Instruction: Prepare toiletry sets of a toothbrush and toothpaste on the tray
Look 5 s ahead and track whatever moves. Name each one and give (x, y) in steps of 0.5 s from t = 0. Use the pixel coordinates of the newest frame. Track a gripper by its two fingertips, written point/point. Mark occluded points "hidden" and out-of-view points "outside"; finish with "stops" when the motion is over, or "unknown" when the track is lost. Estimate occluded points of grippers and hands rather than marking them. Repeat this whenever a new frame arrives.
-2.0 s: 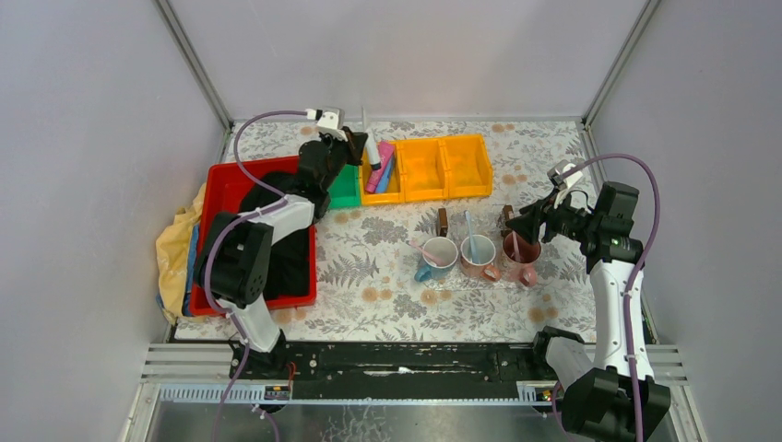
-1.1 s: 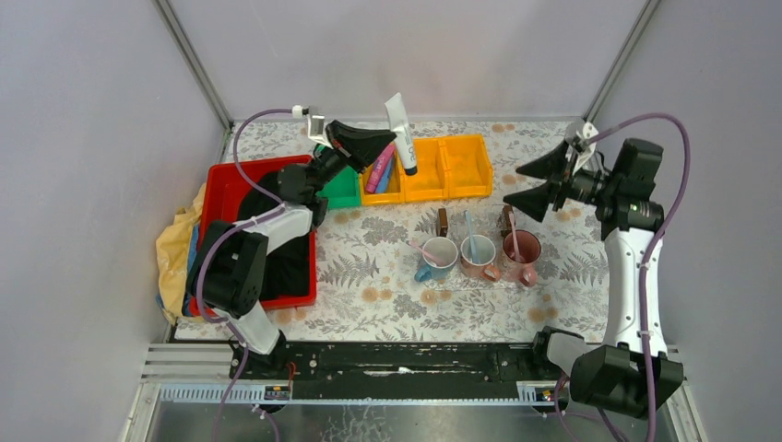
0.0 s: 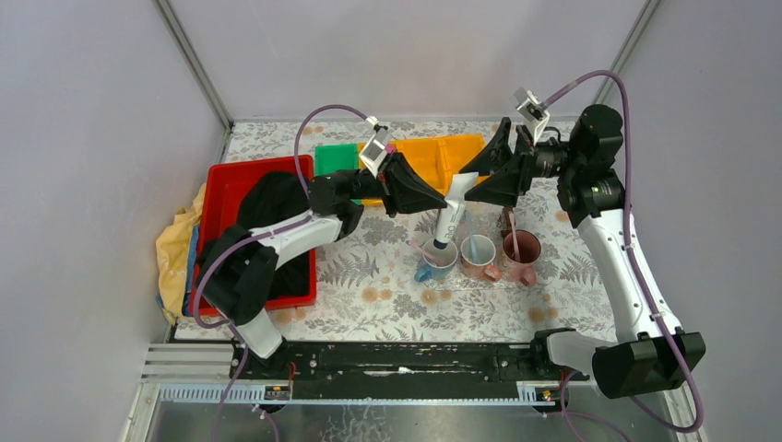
white toothpaste tube: (453, 209) (453, 208) (457, 197) (460, 181) (459, 187) (459, 193) (459, 199) (458, 207) stops
robot's left gripper: (447, 196)/(447, 196) (449, 188)/(443, 203) (388, 179)/(397, 204) (368, 198)/(388, 216) (364, 202)/(386, 219) (364, 202)/(386, 219) (364, 202)/(386, 219) (364, 203)/(387, 220) (371, 184)/(398, 193) (379, 156)/(403, 162) (369, 155)/(391, 160)
robot's right gripper: (465, 196)/(459, 174) (461, 186)/(461, 186) (463, 173)/(463, 173) (463, 162)/(463, 162) (459, 169)/(459, 169) (458, 179)/(458, 179) (458, 181)/(458, 181) (455, 195)/(459, 189) (458, 188)/(472, 168) (487, 191)/(498, 174) (488, 191)/(498, 175)

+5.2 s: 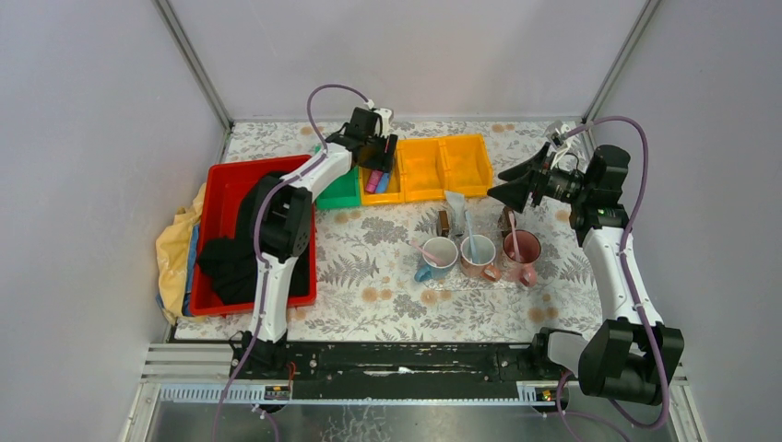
pink toothpaste tube: (380, 166) (380, 166) (380, 166) (376, 162) (380, 162) (425, 192) (458, 209) (465, 211) (468, 210) (484, 195) (487, 193)
robot's left gripper: (371, 161)/(391, 166) (374, 161)/(386, 164) (378, 162)/(382, 163) (373, 152)/(377, 153) (379, 157)/(383, 158) (432, 194)/(435, 196) (462, 207)/(466, 210) (460, 207)/(468, 213) (423, 207)/(455, 234) (375, 223)/(409, 243) (368, 216)/(404, 233)
robot's right gripper: (489, 191)/(499, 175) (489, 190)/(500, 175) (490, 190)/(501, 175) (490, 192)/(500, 176) (490, 199)/(497, 181) (484, 193)/(489, 161) (468, 207)/(474, 181) (470, 194)/(470, 193) (477, 192)/(477, 192) (494, 178)/(494, 178) (494, 175)/(494, 175)

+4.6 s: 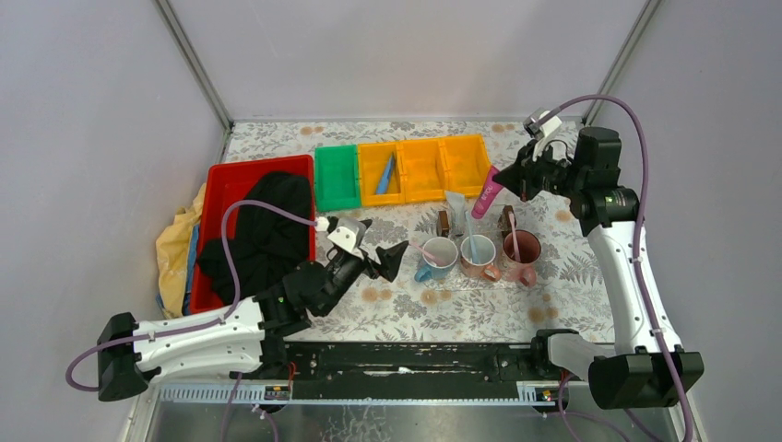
pink toothpaste tube: (487, 192) (487, 193) (482, 202) (482, 202) (482, 202) (483, 204) (484, 210) stops
robot's left gripper: (372, 223)/(406, 242) (364, 207)/(401, 222) (361, 197)/(397, 209) (360, 194)/(395, 206) (361, 195)/(396, 207) (362, 195)/(397, 208) (362, 195)/(397, 208) (365, 196)/(399, 208) (374, 154)/(405, 161) (378, 154)/(402, 159) (378, 165)/(391, 170)
robot's right gripper: (495, 175)/(495, 175) (491, 178)/(491, 178) (482, 188)/(482, 188) (481, 184)/(481, 184) (482, 184)/(482, 184) (481, 194)/(481, 194) (479, 203)/(480, 201) (476, 207)/(485, 195) (483, 187)/(491, 175) (495, 188)/(503, 179) (498, 189)/(505, 179)

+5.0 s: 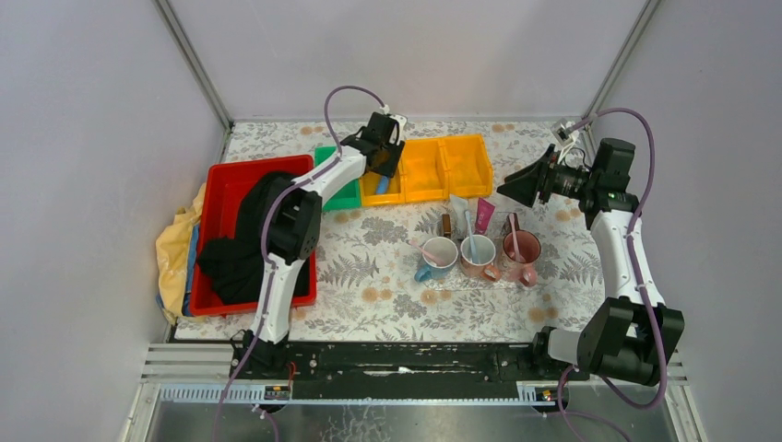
blue toothpaste tube: (386, 175) (384, 175) (373, 159) (373, 147) (393, 158) (431, 199) (458, 220) (467, 226) (468, 226) (479, 215) (516, 183)
robot's left gripper: (378, 166)/(391, 171) (382, 176)/(385, 177) (373, 157)/(376, 158) (371, 149)/(374, 150) (390, 160)/(392, 161) (423, 196)/(423, 199) (454, 222)/(455, 225) (465, 228)/(466, 231) (464, 224)/(469, 236) (435, 211)/(454, 243) (403, 211)/(429, 237)
robot's right gripper: (498, 189)/(505, 179) (499, 189)/(506, 179) (499, 190)/(505, 180) (498, 193)/(505, 183) (500, 195)/(506, 181) (493, 206)/(497, 177) (480, 225)/(478, 192) (474, 226)/(473, 203) (474, 218)/(473, 212) (483, 210)/(483, 206) (516, 177)/(520, 175)

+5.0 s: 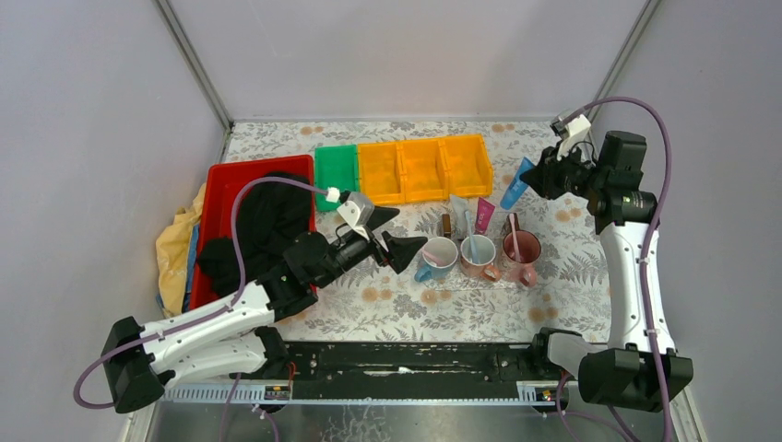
blue toothpaste tube: (516, 183) (513, 193) (509, 202) (507, 204) (506, 206) (506, 207) (506, 208) (505, 208) (504, 209) (503, 213) (501, 218)
robot's right gripper: (522, 175)/(526, 173) (522, 184)/(526, 182) (513, 192)/(516, 190) (508, 196)/(511, 194) (508, 195)/(511, 193) (507, 197)/(511, 195) (508, 198)/(512, 196) (507, 197)/(511, 194) (504, 200)/(507, 197) (504, 201)/(507, 198) (502, 210)/(508, 206)

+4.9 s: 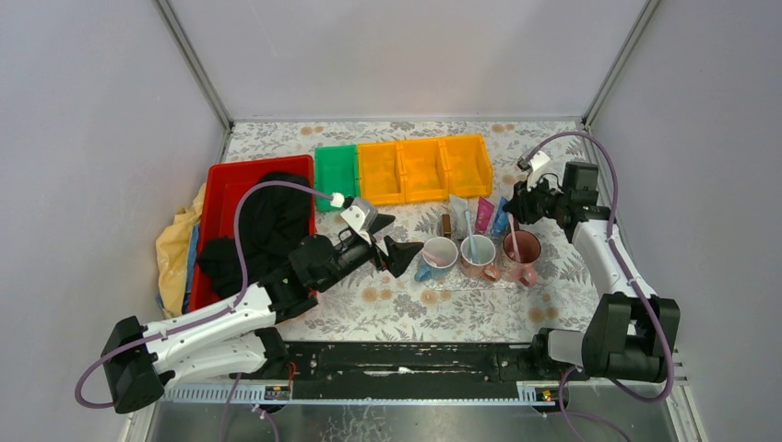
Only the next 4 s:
robot's left gripper: (396, 218)/(423, 243) (393, 217)/(420, 242) (356, 139)/(387, 156) (325, 96)/(356, 115) (321, 105)/(352, 125) (321, 111)/(352, 130) stops
robot's right gripper: (503, 208)/(508, 205) (500, 214)/(517, 202) (522, 158)/(555, 141) (540, 116)/(579, 100) (542, 115)/(580, 102) (541, 120)/(579, 106) stops

